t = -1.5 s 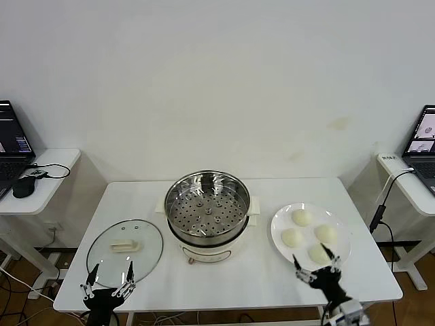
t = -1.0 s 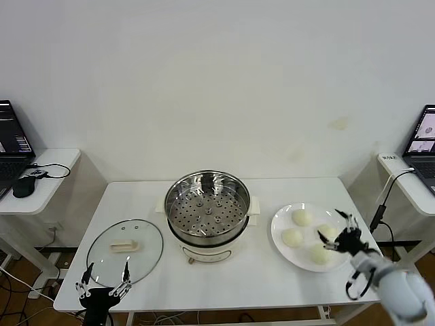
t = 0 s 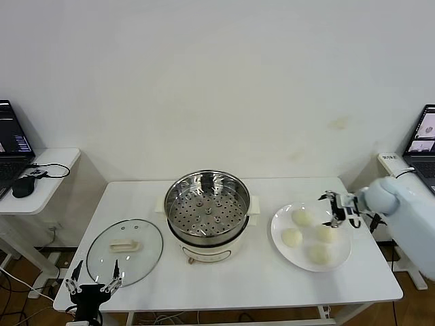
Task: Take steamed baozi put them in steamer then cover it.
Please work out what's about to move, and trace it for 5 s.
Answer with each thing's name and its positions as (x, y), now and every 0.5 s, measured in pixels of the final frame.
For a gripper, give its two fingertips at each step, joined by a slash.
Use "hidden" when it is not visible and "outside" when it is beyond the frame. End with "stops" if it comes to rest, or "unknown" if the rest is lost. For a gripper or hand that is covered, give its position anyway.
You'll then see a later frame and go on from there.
white baozi: (302, 217) (302, 217) (302, 217) (302, 217) (306, 203) (278, 164) (224, 170) (206, 183) (204, 190) stops
robot's left gripper: (82, 262)/(116, 261) (76, 260)/(111, 259) (75, 258)/(110, 257) (74, 258)/(108, 257) (74, 256)/(109, 255) (73, 256)/(108, 254) (66, 256)/(101, 254) (64, 257)/(100, 255) (64, 256)/(100, 253) (62, 254)/(99, 252) (65, 251)/(102, 250)
robot's right gripper: (314, 202)/(318, 224) (305, 205)/(311, 226) (300, 208)/(307, 227) (301, 209)/(306, 225) (300, 188)/(306, 205) (260, 152)/(267, 170) (207, 165)/(221, 181) (196, 180)/(212, 191) (195, 184)/(214, 195) (205, 164)/(223, 181) (260, 168)/(271, 192)

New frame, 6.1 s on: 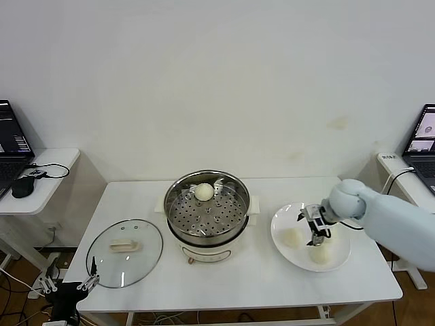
white baozi: (292, 237) (293, 230) (295, 223) (288, 209) (245, 178) (193, 194) (184, 205) stops
robot's left gripper: (56, 259)/(93, 257) (56, 259)/(93, 257) (57, 259)/(94, 257) (60, 253)/(97, 252) (52, 252)/(90, 250) (43, 253)/(81, 249) (42, 252)/(81, 248) (48, 247)/(86, 244) (55, 250)/(92, 248) (56, 255)/(93, 253) (54, 259)/(91, 257)
robot's right gripper: (297, 223)/(305, 246) (289, 226)/(295, 247) (291, 227)/(296, 243) (286, 191)/(291, 209) (230, 168)/(234, 187) (190, 189)/(193, 207) (185, 196)/(186, 218) (203, 179)/(208, 203) (263, 183)/(272, 208) (309, 216)/(318, 241) (323, 235)/(331, 259)

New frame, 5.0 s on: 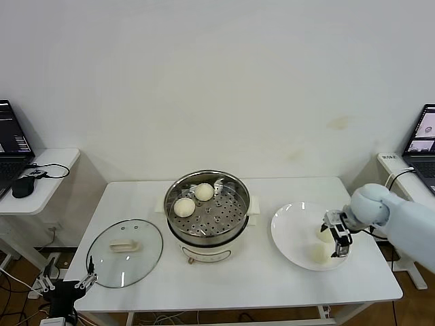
white baozi: (320, 253) (320, 253) (320, 253) (312, 229) (285, 200) (239, 181) (219, 202) (203, 219) (207, 223) stops
robot's left gripper: (54, 259)/(91, 257) (53, 259)/(90, 256) (54, 258)/(91, 256) (54, 255)/(91, 253) (52, 254)/(89, 252) (45, 254)/(83, 252) (41, 254)/(80, 251) (42, 254)/(81, 251) (41, 253)/(80, 250) (43, 248)/(82, 246) (54, 248)/(91, 247)
robot's right gripper: (323, 235)/(331, 259) (320, 242)/(328, 266) (319, 246)/(326, 264) (316, 231)/(322, 249) (285, 178)/(290, 197) (226, 175)/(235, 194) (198, 204)/(213, 218) (197, 215)/(214, 227) (196, 207)/(218, 222) (227, 178)/(241, 200) (299, 195)/(306, 220)

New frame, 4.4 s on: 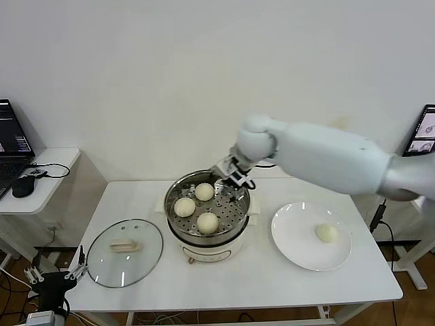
white baozi: (326, 233) (326, 233) (326, 233) (326, 233) (327, 230) (329, 227) (315, 203) (276, 179) (241, 189) (227, 198) (228, 202)
robot's left gripper: (41, 249)/(80, 246) (52, 247)/(90, 246) (55, 250)/(92, 249) (50, 252)/(88, 251) (49, 254)/(87, 253) (49, 254)/(87, 253) (52, 251)/(90, 250) (52, 250)/(89, 249) stops
robot's right gripper: (216, 181)/(232, 202) (286, 189)/(294, 214) (330, 211)/(336, 235) (330, 219)/(334, 242) (326, 223)/(330, 244) (328, 223)/(330, 240) (321, 200)/(324, 218) (269, 167)/(271, 186) (230, 179)/(231, 198) (229, 191)/(229, 209) (229, 184)/(229, 207)

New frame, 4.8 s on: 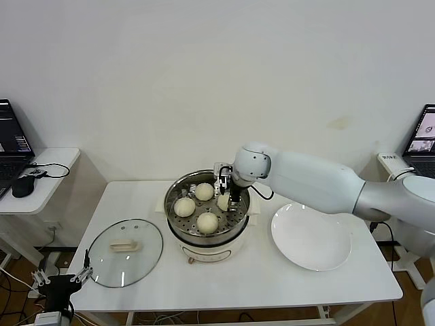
glass lid with cream handle: (125, 253) (125, 253) (125, 253) (125, 253) (125, 253) (125, 253) (125, 253) (122, 250) (118, 247) (109, 239) (96, 220)
robot's left gripper: (48, 253)/(86, 251) (49, 251)/(87, 249) (58, 254)/(95, 252) (61, 249)/(95, 253) (93, 242)/(108, 258) (111, 239)/(117, 256) (117, 229)/(122, 245) (119, 222)/(123, 238) (120, 226)/(122, 234) (110, 223)/(111, 225) (90, 202)/(91, 203)
robot's right gripper: (229, 190)/(229, 210) (229, 175)/(225, 199) (244, 170)/(230, 192) (289, 184)/(265, 197) (348, 223)/(318, 227) (369, 246)/(337, 246) (372, 257)/(340, 256) (367, 261)/(336, 260) (365, 261)/(334, 261) (362, 260)/(331, 261) (356, 260)/(325, 261)

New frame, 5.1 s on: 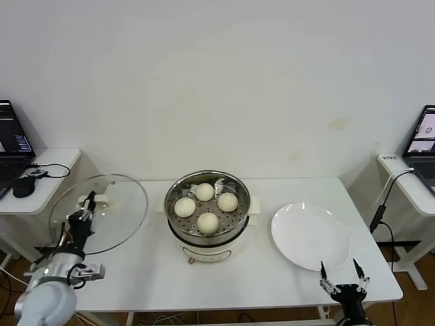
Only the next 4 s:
glass lid with cream handle: (99, 214) (143, 205) (178, 199) (198, 197) (207, 201) stops
robot's left gripper: (91, 195)/(92, 196) (136, 182)/(136, 184) (175, 177)/(175, 178) (195, 175)/(195, 176) (205, 178)/(205, 180) (207, 180)/(207, 181) (207, 180)/(207, 183) (200, 176)/(204, 191) (160, 193)/(182, 211)
robot's right gripper: (354, 260)/(323, 261) (337, 261)/(308, 264) (324, 263)/(296, 268) (319, 266)/(291, 271) (318, 267)/(291, 273) (317, 268)/(289, 274) stops

